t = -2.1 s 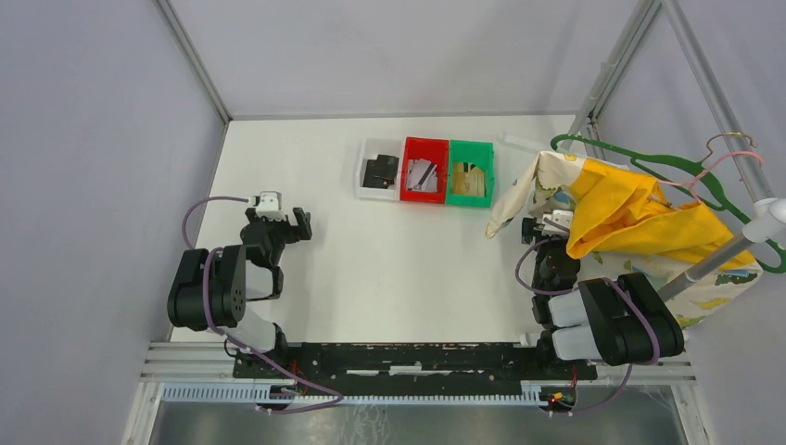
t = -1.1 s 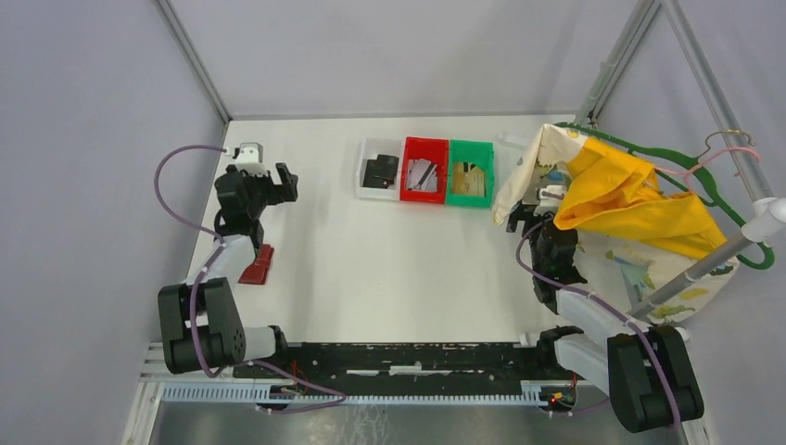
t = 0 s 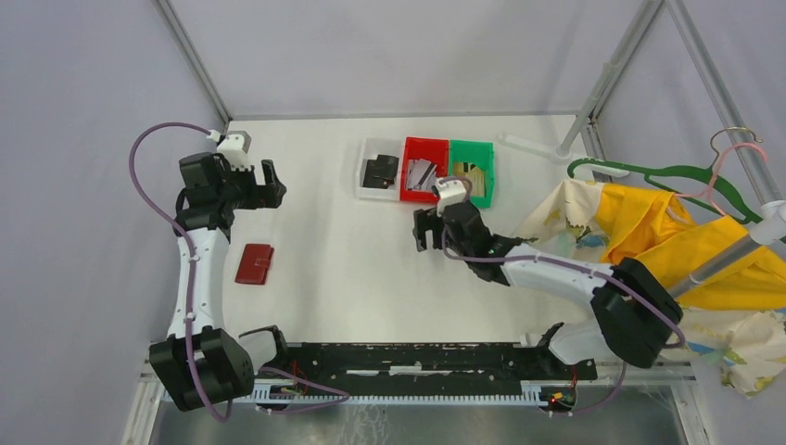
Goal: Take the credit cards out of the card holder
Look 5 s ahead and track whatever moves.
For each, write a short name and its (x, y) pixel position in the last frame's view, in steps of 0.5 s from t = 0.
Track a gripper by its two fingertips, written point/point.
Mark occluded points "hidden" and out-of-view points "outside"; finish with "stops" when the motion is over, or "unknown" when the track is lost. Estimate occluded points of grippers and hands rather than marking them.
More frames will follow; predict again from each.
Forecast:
red card holder: (254, 263) (254, 263) (254, 263) (254, 263) (254, 263) (254, 263) (254, 263) (267, 259) (294, 256) (324, 224) (328, 228)
white bin with black cards: (379, 168) (379, 168) (379, 168) (377, 182) (367, 205) (355, 215) stops
red bin with silver cards: (424, 170) (424, 170) (424, 170) (423, 176) (413, 201) (402, 213) stops
green bin with gold cards: (470, 173) (470, 173) (470, 173) (468, 172) (461, 198) (451, 211) stops
yellow and patterned garment: (663, 268) (644, 231) (660, 261) (651, 248) (649, 248) stops
green clothes hanger: (685, 198) (671, 182) (677, 192) stops
robot's left gripper: (251, 187)/(284, 188) (253, 214)/(284, 222) (254, 223)/(284, 233) (251, 231)/(279, 244) (245, 240)/(273, 252) (241, 263)/(270, 275) (241, 266)/(270, 278) (243, 263)/(268, 273) (291, 263)/(294, 265) (315, 233)/(318, 237) (320, 238)/(323, 242)
robot's right gripper: (416, 230)/(446, 220) (425, 163)/(451, 159) (439, 172)/(454, 168) (444, 177)/(451, 176) (433, 207)/(440, 207) (419, 225)/(447, 225) (406, 218)/(440, 217) (405, 214)/(440, 212) (387, 224)/(419, 219) (347, 230)/(371, 227) (329, 221)/(348, 228)

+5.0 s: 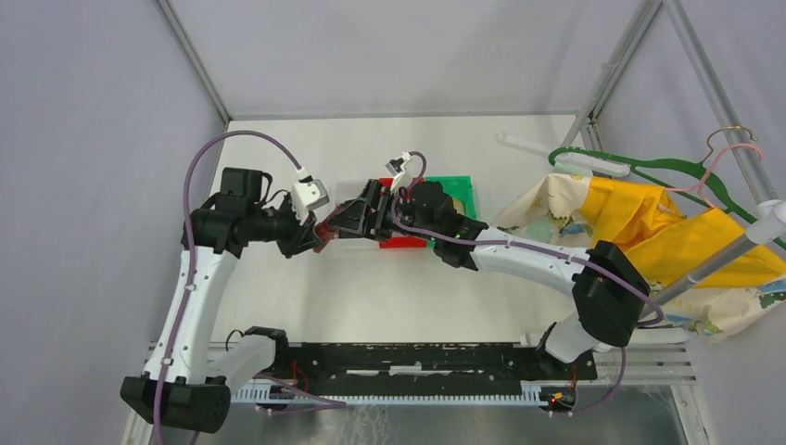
red card holder: (328, 229) (320, 227) (314, 225) (318, 222) (320, 221) (323, 216) (337, 228) (339, 255) (339, 257) (342, 247) (348, 235)
robot's left gripper: (320, 238)/(322, 242) (309, 235)/(311, 240) (303, 218)/(307, 236) (303, 211)/(312, 246) (315, 216)/(320, 227) (315, 212)/(316, 214) (321, 230)/(322, 234) (331, 258)/(331, 261) (332, 262)/(332, 265) (325, 241)/(329, 279) (333, 232)/(338, 264)
robot's right gripper: (329, 220)/(348, 228) (319, 208)/(337, 221) (317, 215)/(324, 221) (333, 215)/(335, 219) (330, 215)/(331, 220) (332, 208)/(341, 228) (376, 205)/(393, 173) (367, 262)/(362, 216) (354, 259)/(344, 228) (339, 236)/(339, 235) (363, 227)/(363, 226)

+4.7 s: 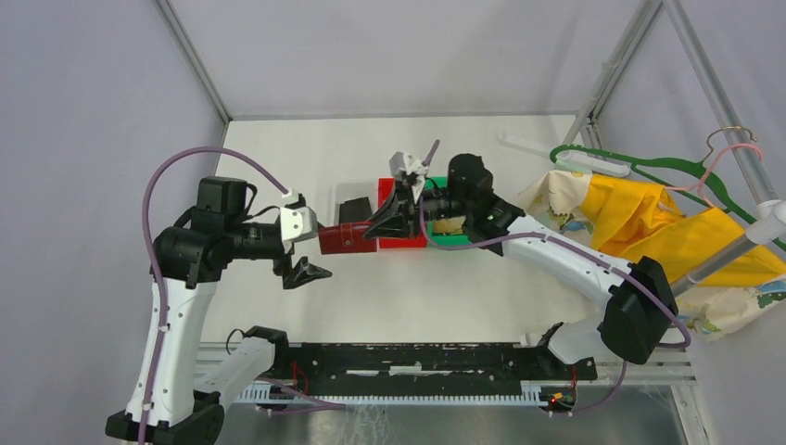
red card holder: (348, 238) (348, 232) (350, 226) (351, 225) (352, 226) (352, 226) (351, 224) (350, 223) (350, 225) (347, 238) (345, 246)
robot's left gripper: (327, 233)/(332, 273) (339, 239)/(341, 252) (343, 236)/(344, 241) (343, 231)/(346, 234) (345, 238)/(348, 240) (346, 240)/(348, 243) (344, 243)/(346, 246) (343, 239)/(345, 242) (342, 240)/(343, 244) (341, 259)/(342, 263) (336, 257)/(337, 263)
robot's right gripper: (362, 230)/(362, 229) (365, 223)/(365, 223) (366, 222)/(364, 214) (356, 226)/(375, 186) (357, 238)/(368, 212) (349, 243)/(354, 227) (346, 234)/(348, 227) (345, 225)/(345, 225) (347, 222)/(347, 222) (370, 179)/(373, 176) (397, 195)/(422, 153)

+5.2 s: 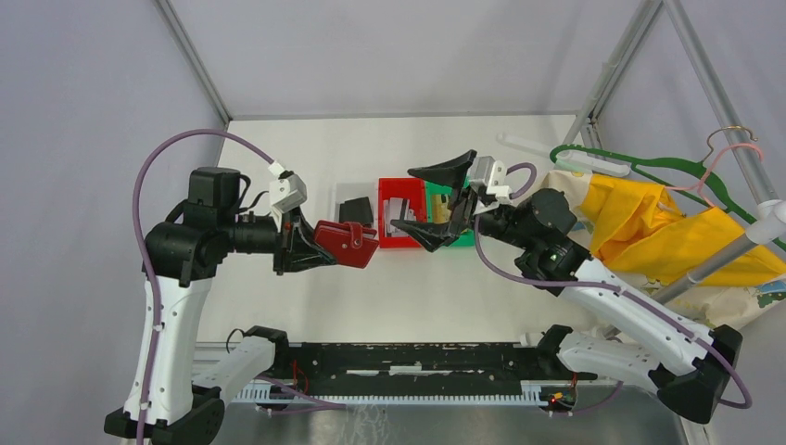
red card holder: (345, 243) (345, 237) (345, 235) (345, 232) (345, 236) (345, 243) (346, 223) (338, 222) (333, 218) (330, 221) (324, 221)
robot's left gripper: (336, 253)/(337, 259) (338, 247)/(339, 253) (340, 246)/(340, 251) (340, 243)/(341, 249) (338, 250)/(338, 256) (337, 253)/(338, 278) (337, 263)/(337, 296) (327, 241)/(333, 259) (323, 242)/(328, 255) (320, 234)/(321, 236) (317, 227)/(318, 228)
robot's right gripper: (392, 217)/(408, 171) (373, 245)/(377, 199) (353, 239)/(353, 202) (346, 224)/(345, 205) (343, 205)/(343, 205) (340, 202)/(340, 202) (336, 177)/(336, 177) (327, 184)/(327, 184) (319, 176)/(319, 176) (313, 187)/(313, 187) (306, 199)/(306, 199)

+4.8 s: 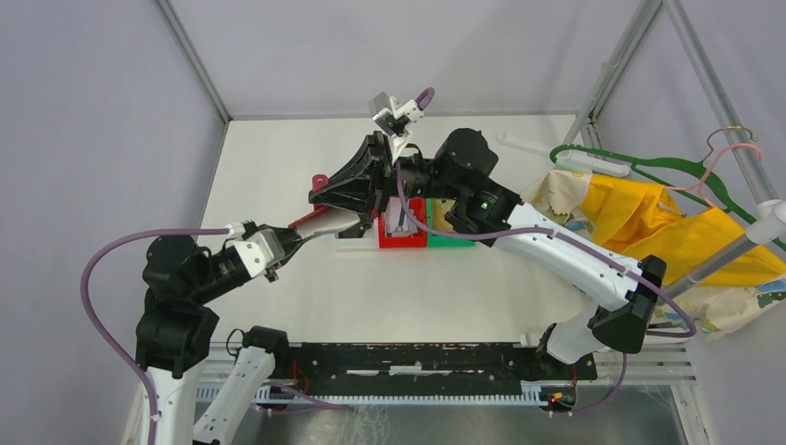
red card holder: (324, 219) (324, 225) (318, 248) (305, 285) (300, 305) (302, 304) (300, 303) (297, 302) stops
robot's left gripper: (316, 227)/(317, 228) (321, 232)/(321, 232) (326, 231)/(326, 231) (325, 234)/(325, 234) (316, 224)/(325, 241) (251, 211)/(264, 222) (243, 243)/(254, 255) (262, 287)/(265, 301) (284, 285)/(286, 297) (284, 275)/(285, 279) (288, 280)/(288, 280)
robot's right gripper: (309, 195)/(309, 195) (305, 199)/(305, 199) (315, 206)/(314, 186) (337, 209)/(337, 179) (360, 306)/(368, 270) (348, 331)/(357, 302) (314, 322)/(324, 296) (312, 306)/(325, 288) (309, 302)/(317, 292) (306, 298)/(312, 292) (305, 291)/(316, 282)

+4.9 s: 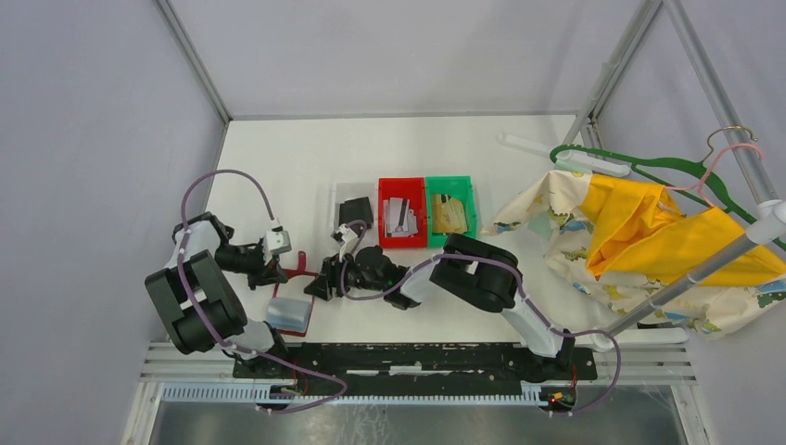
red card holder: (291, 304) (290, 301) (289, 298) (289, 296) (288, 296) (292, 296) (313, 280) (339, 258) (342, 249) (339, 244) (339, 236)
robot's left gripper: (288, 280)/(288, 280) (283, 278)/(283, 278) (265, 266)/(268, 274) (265, 269)/(269, 283) (272, 279)/(275, 289) (283, 279)/(285, 285) (286, 258)/(290, 281) (328, 231)/(327, 261) (341, 247)/(340, 254) (340, 243)/(340, 243) (341, 228)/(341, 228)
robot's right gripper: (305, 290)/(317, 282) (303, 294)/(319, 286) (308, 291)/(326, 285) (302, 287)/(319, 282) (296, 282)/(311, 279) (300, 283)/(308, 281) (322, 277)/(322, 277) (345, 244)/(345, 244) (346, 242)/(346, 242) (342, 248)/(342, 229) (369, 258)/(366, 243)

